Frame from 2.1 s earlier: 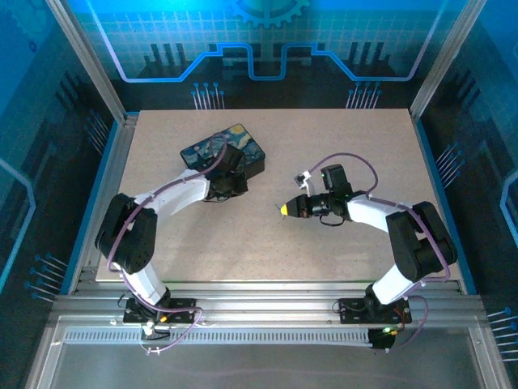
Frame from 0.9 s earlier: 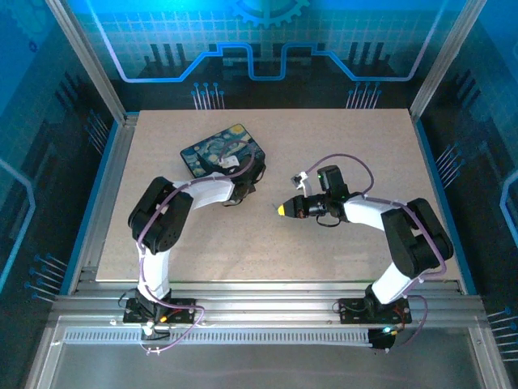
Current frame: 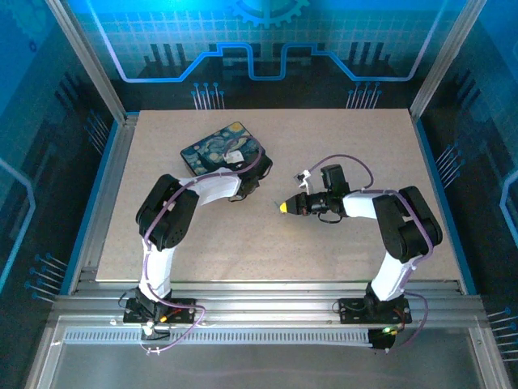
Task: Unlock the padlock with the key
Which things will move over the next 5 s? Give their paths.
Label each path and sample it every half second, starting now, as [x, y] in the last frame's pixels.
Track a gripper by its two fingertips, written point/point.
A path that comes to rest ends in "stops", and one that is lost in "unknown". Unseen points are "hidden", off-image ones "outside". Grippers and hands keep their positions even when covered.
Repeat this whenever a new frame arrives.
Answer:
black box with Starry Night lid: [223, 159] [223, 159] [223, 159] [230, 174] [225, 184] [218, 180] [210, 175] [207, 172] [206, 170] [206, 167] [210, 173]
small padlock: hidden [238, 177] [238, 177] [251, 190] [248, 201] hidden hidden hidden hidden hidden hidden
robot's left gripper: [233, 182]/[240, 179] [225, 162]/[241, 160] [203, 162]/[220, 159] [216, 185]/[231, 185] [221, 199]/[237, 200] [231, 220]/[247, 221] [192, 200]/[210, 197] [204, 205]/[222, 203] [208, 197]/[223, 194] [210, 196]/[218, 193] [211, 199]/[218, 197]

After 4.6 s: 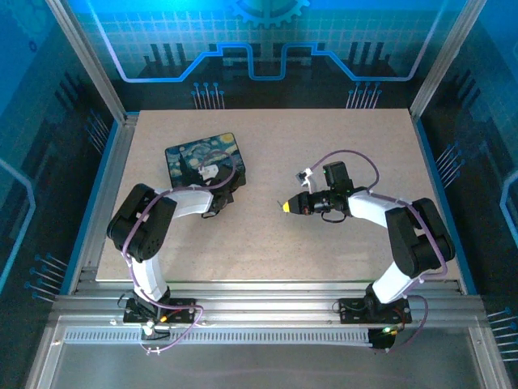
black box with Starry Night lid: [206, 167] [211, 175] [216, 182] [223, 186] [222, 188] [221, 188] [219, 187] [218, 187] [216, 187] [215, 187] [211, 188]
small padlock: hidden hidden hidden [233, 205] [233, 206] [231, 205] [229, 204] [227, 204] [224, 203] [222, 203] [218, 203]
small silver key on a ring: [282, 206] [274, 212] [265, 218] [253, 220] [248, 216] [245, 212] [241, 209] [238, 209] [236, 208] [233, 207] [230, 206]
robot's left gripper: [210, 195]/[217, 193] [211, 202]/[218, 200] [223, 209]/[231, 206] [236, 208]/[242, 203] [235, 209]/[241, 204] [234, 209]/[240, 203] [232, 208]/[238, 202] [230, 206]/[235, 200] [228, 206]/[234, 200] [225, 206]/[230, 200] [220, 208]/[226, 202]
robot's right gripper: [285, 207]/[285, 207] [282, 211]/[282, 211] [265, 221]/[265, 221] [256, 220]/[256, 220] [253, 216]/[253, 216] [249, 212]/[249, 212] [246, 210]/[246, 210] [243, 207]/[243, 207] [241, 207]/[241, 207] [238, 208]/[238, 208] [234, 205]/[234, 205]

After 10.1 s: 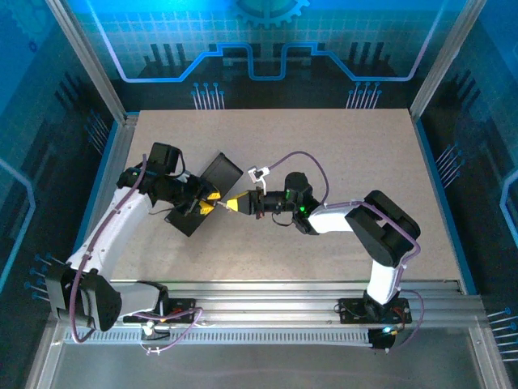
black box with Starry Night lid: [204, 194] [204, 193] [203, 193] [203, 193] [203, 193] [203, 193] [202, 192] [204, 187] [218, 197] [229, 204] [227, 199]
small padlock: [210, 202] [209, 201] [209, 201] [209, 201] [209, 201] [209, 200] [209, 199] [211, 197] [225, 206] [236, 205] [235, 190]
small silver key on a ring: [225, 205] [224, 204] [223, 203] [224, 205] [224, 203] [223, 203] [222, 203] [239, 202] [275, 196] [294, 195] [293, 192]
robot's left gripper: [213, 205]/[218, 198] [214, 205]/[218, 197] [213, 204]/[217, 196] [213, 204]/[217, 196] [213, 204]/[217, 196] [213, 203]/[217, 195] [213, 202]/[217, 195] [208, 202]/[212, 195] [225, 208]/[232, 203] [241, 219]/[248, 213] [231, 195]/[241, 184]
robot's right gripper: [229, 203]/[229, 203] [228, 202]/[228, 202] [227, 200]/[227, 200] [229, 203]/[229, 203] [229, 201]/[229, 201] [227, 199]/[227, 199] [225, 198]/[225, 198] [239, 202]/[239, 202] [284, 189]/[284, 189] [299, 194]/[299, 194] [297, 187]/[297, 187]

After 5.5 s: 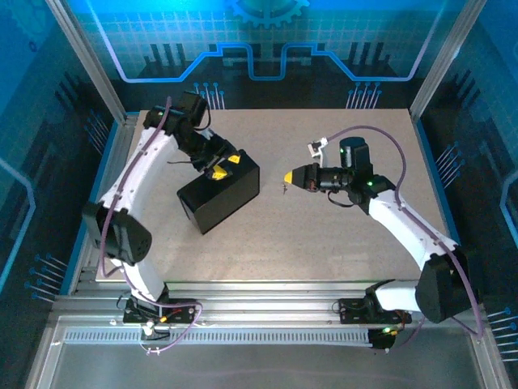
small silver key on a ring: [285, 184] [281, 180] [276, 176] [273, 173] [273, 171] [269, 171] [268, 170] [267, 167] [268, 168] stops
robot's left gripper: [227, 173]/[237, 162] [262, 183]/[270, 180] [267, 173]/[271, 170] [269, 170]/[272, 167] [264, 168]/[267, 164] [264, 168]/[267, 165] [262, 169]/[265, 165] [263, 169]/[265, 166] [262, 167]/[262, 167] [262, 173]/[262, 173] [262, 173]/[262, 173]
robot's right gripper: [286, 178]/[286, 178] [281, 171]/[281, 171] [278, 171]/[278, 171] [276, 168]/[276, 168] [275, 165]/[275, 165] [270, 166]/[270, 166] [270, 165]/[270, 165] [269, 161]/[269, 161] [268, 161]/[269, 161] [275, 163]/[279, 165] [275, 169]/[277, 169]

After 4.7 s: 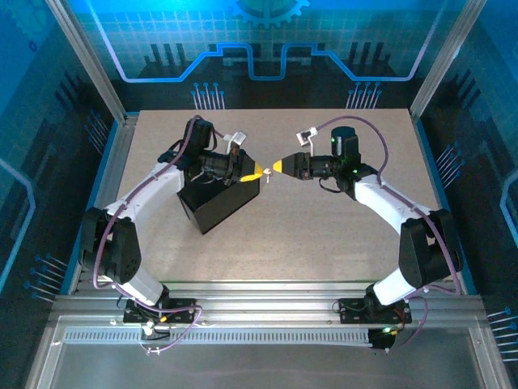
black box with Starry Night lid: [219, 192] [219, 192] [219, 192] [219, 192] [219, 192] [219, 192] [219, 192] [222, 190] [226, 191] [232, 193] [237, 194]
small padlock: hidden hidden hidden hidden hidden [223, 172] [223, 172] [225, 171] [230, 172] [235, 175] [240, 177]
small silver key on a ring: [267, 172] [268, 172] [267, 173] [267, 172] [267, 172] [267, 172] [265, 173] [264, 171] [263, 172] [260, 175] [258, 177]
robot's left gripper: [262, 173]/[262, 173] [263, 173]/[263, 173] [263, 174]/[263, 174] [263, 174]/[263, 174] [251, 169]/[255, 165] [222, 159]/[232, 168] [222, 168]/[229, 179] [226, 168]/[229, 175] [234, 170]/[236, 177] [241, 174]/[243, 180] [244, 176]/[245, 183]
robot's right gripper: [275, 167]/[278, 168] [275, 169]/[277, 169] [269, 174]/[271, 174] [268, 171]/[268, 171] [269, 172]/[269, 172] [272, 175]/[272, 175] [270, 172]/[270, 172] [269, 170]/[269, 170] [265, 166]/[265, 166] [262, 166]/[262, 166] [261, 176]/[261, 176]

